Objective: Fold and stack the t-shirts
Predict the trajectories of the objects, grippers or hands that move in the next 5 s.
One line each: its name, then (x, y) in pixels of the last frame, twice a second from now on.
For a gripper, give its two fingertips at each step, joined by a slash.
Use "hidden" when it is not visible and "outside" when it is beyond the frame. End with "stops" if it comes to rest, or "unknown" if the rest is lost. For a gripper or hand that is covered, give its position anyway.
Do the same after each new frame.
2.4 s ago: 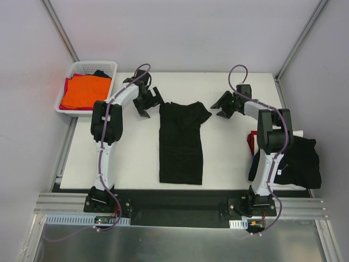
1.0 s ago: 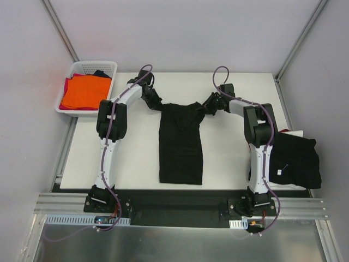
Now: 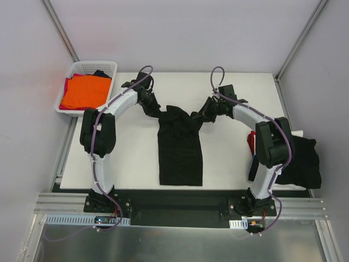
black t-shirt: (181, 147) (182, 154) (183, 160) (183, 167) (184, 172) (184, 176) (184, 179) (185, 175) (193, 148) (193, 140) (191, 140)
robot's left gripper: (162, 117)/(163, 116) (163, 128)/(164, 128) (166, 138)/(167, 138) (163, 153)/(164, 152) (162, 165)/(163, 165) (148, 179)/(165, 173) (168, 163)/(170, 162) (172, 170)/(172, 170) (183, 147)/(184, 147) (181, 135)/(181, 135) (185, 130)/(186, 130)
robot's right gripper: (193, 119)/(193, 119) (196, 133)/(196, 133) (202, 145)/(202, 145) (207, 160)/(207, 160) (204, 173)/(205, 173) (200, 179)/(207, 180) (196, 174)/(196, 174) (188, 174)/(188, 174) (192, 144)/(192, 144) (194, 141)/(194, 141) (195, 137)/(195, 137)

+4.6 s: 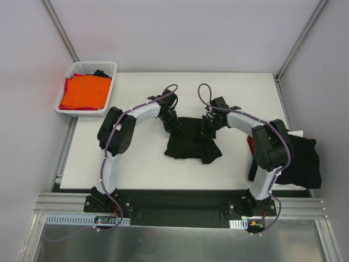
robot's left gripper: (180, 135)/(180, 135) (188, 140)/(188, 140) (182, 159)/(182, 159) (191, 147)/(191, 147) (185, 152)/(185, 151) (172, 154)/(173, 154) (170, 154)/(171, 154) (162, 142)/(179, 135) (162, 136)/(176, 129) (189, 137)/(189, 137) (186, 147)/(186, 147)
robot's right gripper: (195, 141)/(195, 141) (196, 149)/(196, 149) (196, 162)/(196, 162) (193, 142)/(193, 142) (197, 158)/(197, 158) (197, 161)/(197, 161) (197, 163)/(199, 163) (195, 143)/(210, 147) (215, 139)/(229, 143) (218, 140)/(228, 143) (221, 147)/(230, 150)

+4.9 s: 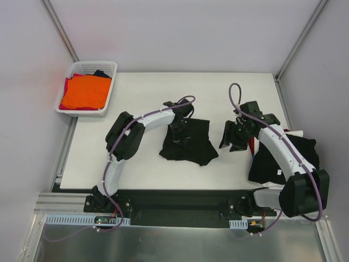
black t-shirt: (189, 140) (182, 140) (176, 146) (170, 152) (170, 153) (170, 153) (166, 148) (164, 151) (164, 152) (163, 153) (158, 155)
robot's left gripper: (186, 148)/(186, 148) (177, 146)/(178, 146) (162, 157)/(162, 157) (161, 168)/(161, 168) (183, 139)/(184, 139) (179, 142)/(179, 142) (167, 134)/(167, 134) (164, 136)/(164, 136) (179, 142)/(179, 142) (169, 158)/(170, 158) (160, 162)/(161, 162)
robot's right gripper: (220, 147)/(230, 150) (221, 149)/(231, 152) (220, 150)/(230, 152) (221, 152)/(231, 155) (222, 154)/(232, 156) (222, 154)/(233, 157) (221, 154)/(232, 157) (220, 153)/(231, 156) (218, 156)/(229, 159) stops

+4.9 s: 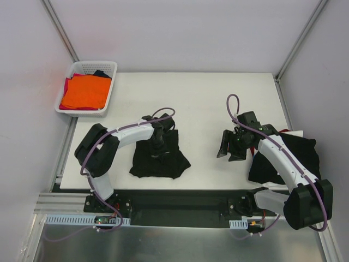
black t-shirt: (159, 154) (155, 157) (154, 157) (152, 158) (148, 158) (143, 158) stops
robot's left gripper: (162, 161)/(162, 161) (157, 164)/(157, 164) (171, 141)/(172, 141) (167, 151)/(167, 151) (157, 151)/(158, 151) (149, 141)/(168, 135) (161, 114)/(176, 109) (151, 106)/(151, 106) (128, 105)/(134, 103) (79, 102)/(88, 97) (91, 111)/(93, 110)
robot's right gripper: (218, 156)/(228, 160) (218, 157)/(229, 160) (218, 156)/(229, 159) (219, 157)/(230, 160) (219, 158)/(230, 161) (216, 148)/(232, 153) (265, 140)/(265, 140) (261, 124)/(262, 124) (234, 123)/(236, 123) (236, 117)/(236, 117) (248, 126)/(248, 126)

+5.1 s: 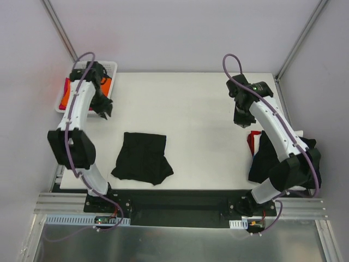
stack of folded black, white and red shirts: (284, 159) (284, 159) (284, 159) (282, 159) (281, 158) (281, 158) (281, 158) (276, 156) (265, 151) (256, 152) (252, 154)
robot's left gripper: (106, 118)/(109, 116) (118, 119)/(132, 111) (126, 124)/(141, 119) (124, 123)/(139, 118) (125, 125)/(140, 119) (125, 127)/(140, 122) (125, 127)/(140, 122) (127, 126)/(142, 121) stops
robot's right gripper: (245, 126)/(245, 126) (260, 132)/(260, 132) (273, 157)/(273, 157) (258, 153)/(258, 153) (272, 130)/(272, 130) (286, 152)/(286, 152) (294, 159)/(294, 159) (278, 161)/(278, 161) (267, 154)/(267, 154) (255, 152)/(255, 152) (250, 161)/(250, 161)

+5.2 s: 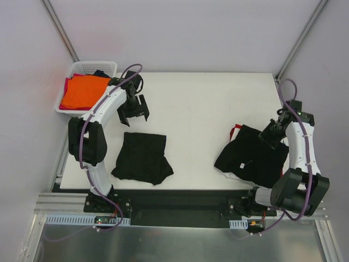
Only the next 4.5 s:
stack of folded black, white and red shirts: (252, 156) (252, 156) (253, 154) (229, 152) (226, 151) stops
robot's left gripper: (130, 125)/(146, 120) (132, 120)/(148, 116) (131, 125)/(146, 121) (131, 125)/(146, 121) (130, 125)/(147, 121) (125, 122)/(144, 116) (110, 152)/(128, 142) (117, 161)/(134, 150) (113, 161)/(128, 148) (117, 154)/(128, 140)
robot's right gripper: (255, 145)/(255, 145) (269, 141)/(269, 141) (265, 146)/(265, 146) (234, 139)/(234, 139) (229, 136)/(229, 136) (217, 101)/(231, 110) (184, 133)/(199, 137) (170, 141)/(185, 144) (168, 143)/(183, 146) (168, 144)/(183, 147)

